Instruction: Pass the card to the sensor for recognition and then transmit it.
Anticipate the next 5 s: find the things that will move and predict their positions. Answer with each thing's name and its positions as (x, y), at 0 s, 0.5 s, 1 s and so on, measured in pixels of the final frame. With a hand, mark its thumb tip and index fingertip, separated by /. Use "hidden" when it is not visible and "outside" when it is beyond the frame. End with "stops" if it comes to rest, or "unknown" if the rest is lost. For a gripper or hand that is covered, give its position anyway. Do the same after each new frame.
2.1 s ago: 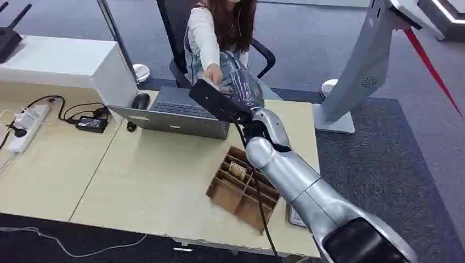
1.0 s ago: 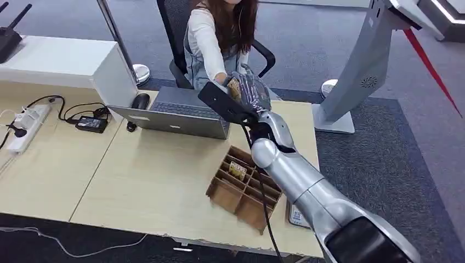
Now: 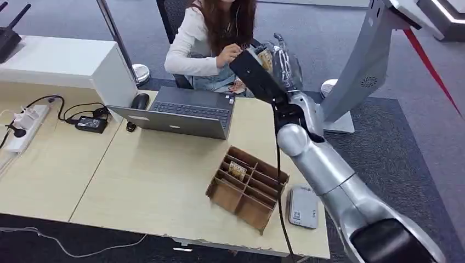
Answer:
yellow patterned card: (266, 60) (313, 68) (348, 88) (363, 114) (365, 145) (348, 149) (331, 153) (324, 156) hidden hidden hidden
robot hand: (259, 56)/(262, 47) (305, 64)/(306, 54) (340, 84)/(342, 75) (356, 110)/(358, 101) (360, 142)/(361, 134) (343, 147)/(344, 140) (326, 153)/(328, 146) (319, 156)/(321, 149) (318, 161)/(320, 154) (315, 168)/(317, 161) (313, 172)/(315, 165)
human hand on the left: (240, 51)/(242, 52) (227, 70)/(228, 74) (227, 75)/(227, 79) stops

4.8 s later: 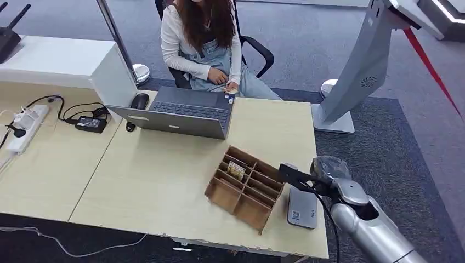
yellow patterned card: hidden hidden (316, 137) (300, 93) (232, 51) (198, 60) (188, 68) hidden hidden (226, 84) (222, 86)
robot hand: (314, 171)/(316, 163) (312, 175)/(314, 168) (310, 136)/(311, 129) (290, 89)/(291, 80) (222, 48)/(224, 36) (191, 59)/(191, 47) (191, 69)/(186, 51) (183, 85)/(182, 46) (203, 116)/(203, 65) (237, 171)/(262, 123) (243, 179)/(270, 130)
human hand on the left: (227, 76)/(227, 80) (227, 76)/(227, 80) (227, 76)/(227, 80) (214, 41)/(216, 46) (216, 39)/(219, 46) (188, 50)/(187, 60) (185, 60)/(181, 67) (199, 70)/(196, 75) (223, 77)/(222, 83) (225, 80)/(225, 86) (222, 84)/(219, 89)
human hand on the right: (225, 89)/(229, 92) (225, 89)/(229, 92) (225, 89)/(229, 92) (225, 89)/(229, 92) outside outside outside (234, 88)/(238, 93) (233, 78)/(237, 85) (227, 79)/(230, 89) (219, 66)/(222, 74)

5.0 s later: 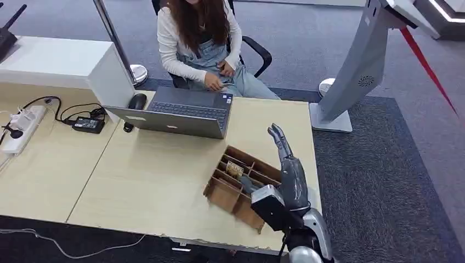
robot hand: (243, 179)/(270, 130) (239, 184)/(261, 135) (235, 188)/(254, 140) (236, 191)/(256, 144) (235, 193)/(254, 145) (229, 191)/(247, 142) (229, 188)/(245, 139) (237, 182)/(251, 135) (246, 177)/(256, 130) (258, 173)/(270, 127) (267, 171)/(279, 125)
human hand on the right: (219, 66)/(222, 74) (220, 67)/(222, 75) (219, 69)/(221, 77) (209, 49)/(208, 57) (206, 31)/(203, 35) (214, 13)/(212, 13) (219, 2)/(217, 0) (219, 2)/(217, 0) (219, 2)/(217, 0) (219, 2)/(217, 0) (220, 8)/(218, 6)

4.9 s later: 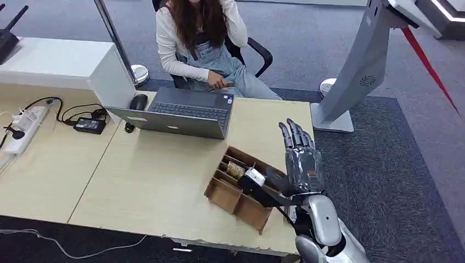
robot hand: (268, 170)/(280, 124) (264, 173)/(276, 129) (259, 177)/(271, 134) (255, 180)/(266, 138) (252, 181)/(263, 140) (258, 179)/(266, 142) (262, 179)/(269, 146) (263, 179)/(268, 150) (264, 177)/(268, 158) (266, 175)/(267, 166) (262, 181)/(267, 150)
human hand on the right: (219, 2)/(217, 0) (223, 29)/(221, 30) (226, 56)/(225, 59) (228, 77)/(228, 83) (228, 77)/(231, 86) (233, 85)/(236, 93) stops

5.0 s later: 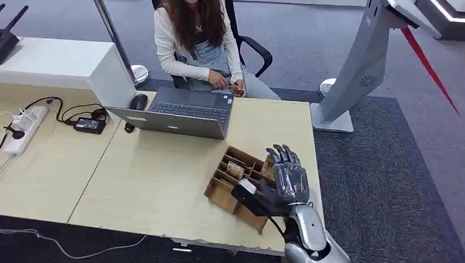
robot hand: (262, 181)/(267, 150) (260, 184)/(267, 150) (257, 182)/(264, 147) (254, 180)/(261, 144) (235, 179)/(239, 141) (216, 179)/(217, 139) (199, 176)/(198, 138) (197, 178)/(194, 142) (201, 174)/(196, 143) (205, 171)/(201, 141) (212, 169)/(209, 139)

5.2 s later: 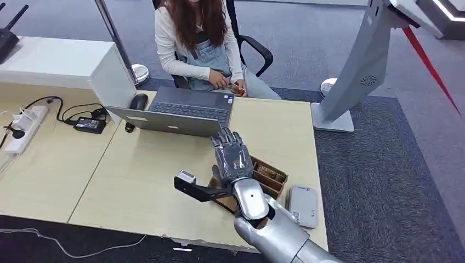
yellow patterned card: hidden hidden hidden hidden hidden hidden hidden (235, 159) (232, 148) (237, 111) (227, 60)
robot hand: (215, 168)/(212, 139) (219, 167)/(216, 137) (222, 167)/(220, 136) (228, 166)/(225, 136) (232, 165)/(232, 141) (234, 164)/(234, 146) (235, 163)/(235, 151) (234, 162)/(234, 152) (231, 150)/(231, 142) (239, 115)/(240, 106) (232, 64)/(232, 54)
human hand on the left: (228, 81)/(226, 86) (233, 85)/(232, 90) (238, 89)/(238, 94) (238, 92)/(240, 96) (239, 92)/(240, 96) (239, 92)/(240, 96) (239, 92)/(240, 96) (239, 92)/(240, 96) (242, 86)/(241, 92) (233, 75)/(242, 88) (207, 39)/(227, 50)

